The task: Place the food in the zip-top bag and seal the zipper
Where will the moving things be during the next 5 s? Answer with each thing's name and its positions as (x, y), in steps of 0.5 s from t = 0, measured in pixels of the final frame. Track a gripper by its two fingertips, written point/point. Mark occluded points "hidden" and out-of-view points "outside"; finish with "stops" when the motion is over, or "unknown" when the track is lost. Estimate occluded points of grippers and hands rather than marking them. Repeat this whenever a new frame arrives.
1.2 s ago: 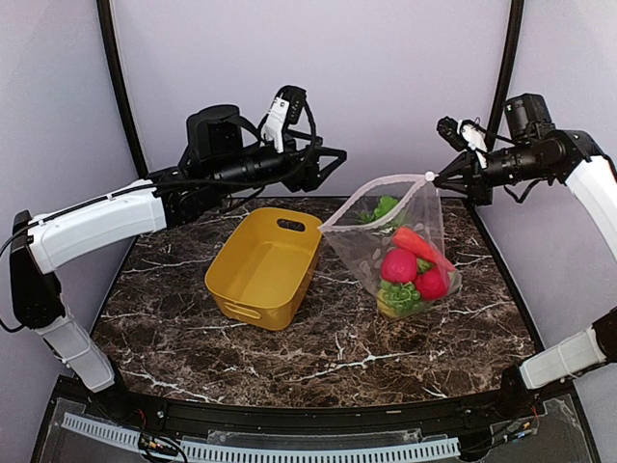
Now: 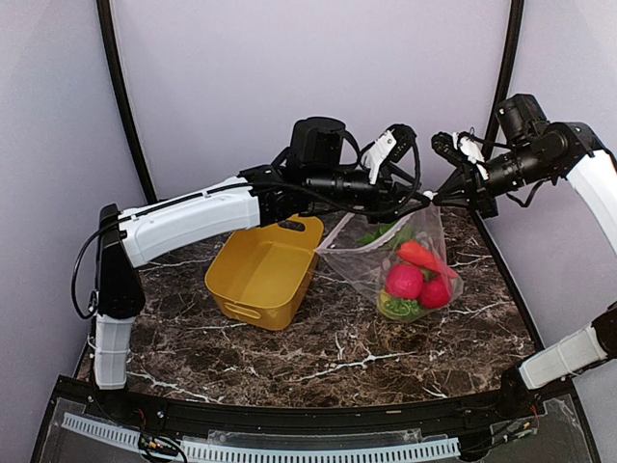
clear zip-top bag: (395, 256) (395, 256) (395, 256) (395, 257) (395, 251) (401, 246) (404, 243) (405, 243) (405, 242) (401, 223) (397, 202)
orange carrot: (424, 258) (424, 258) (424, 258) (424, 258) (420, 257) (424, 250) (426, 247) (426, 246) (425, 246) (420, 227) (414, 201)
red apple: (404, 282) (403, 282) (404, 282) (404, 282) (395, 276) (402, 267) (406, 265) (406, 264) (406, 263) (400, 241) (389, 210)
red tomato: (435, 291) (434, 292) (435, 293) (435, 293) (429, 291) (432, 281) (434, 278) (434, 277) (434, 276) (426, 258) (411, 224)
green leaves: (388, 234) (388, 234) (391, 234) (393, 234) (385, 232) (396, 225) (401, 221) (401, 220) (401, 219) (397, 200) (397, 190)
bumpy light green vegetable: (401, 305) (401, 306) (401, 307) (402, 308) (395, 304) (401, 296) (405, 292) (405, 292) (405, 291) (397, 270) (384, 225)
yellow lemon: (389, 301) (388, 301) (388, 301) (389, 300) (384, 298) (386, 294) (387, 292) (388, 292) (387, 292) (381, 272) (374, 216)
robot's left gripper: (421, 188)/(429, 204) (429, 191)/(433, 201) (430, 193)/(433, 199) (430, 194)/(431, 197) (422, 191)/(424, 193) (396, 204)/(397, 207) (360, 217)/(361, 219) (344, 224)/(346, 226) (337, 226)/(339, 229) (342, 198)/(344, 200) (345, 182)/(347, 184)
robot's right gripper: (434, 201)/(434, 200) (434, 201)/(434, 200) (434, 202)/(434, 200) (434, 201)/(434, 200) (441, 191)/(441, 190) (455, 185)/(455, 184) (457, 183)/(457, 182) (456, 182)/(456, 181) (456, 181)/(456, 180) (451, 168)/(451, 167) (453, 177)/(454, 175)

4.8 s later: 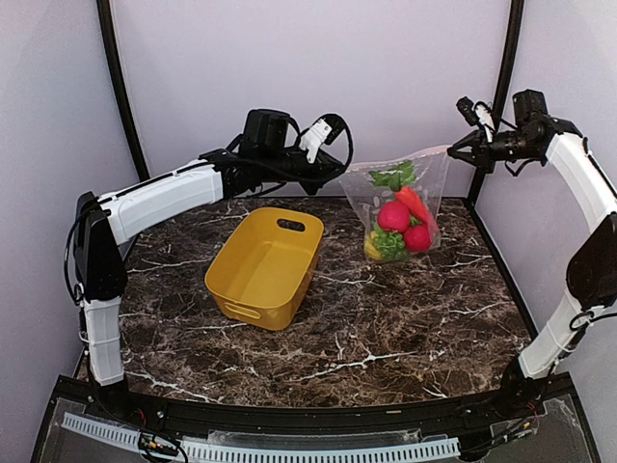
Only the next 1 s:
clear zip-top bag: (397, 200) (396, 225) (395, 267)
orange carrot: (414, 205) (413, 223) (413, 263)
red apple: (393, 216) (384, 234) (375, 276)
red tomato: (417, 237) (408, 236) (403, 259)
green leaves: (393, 176) (396, 226) (395, 290)
bumpy light green vegetable: (389, 243) (391, 230) (402, 239)
yellow lemon: (375, 247) (374, 222) (375, 233)
robot's left gripper: (344, 169)/(345, 171) (339, 230)/(344, 241) (279, 179)/(308, 202)
robot's right gripper: (448, 152)/(449, 151) (452, 222)/(457, 209) (457, 192)/(477, 172)

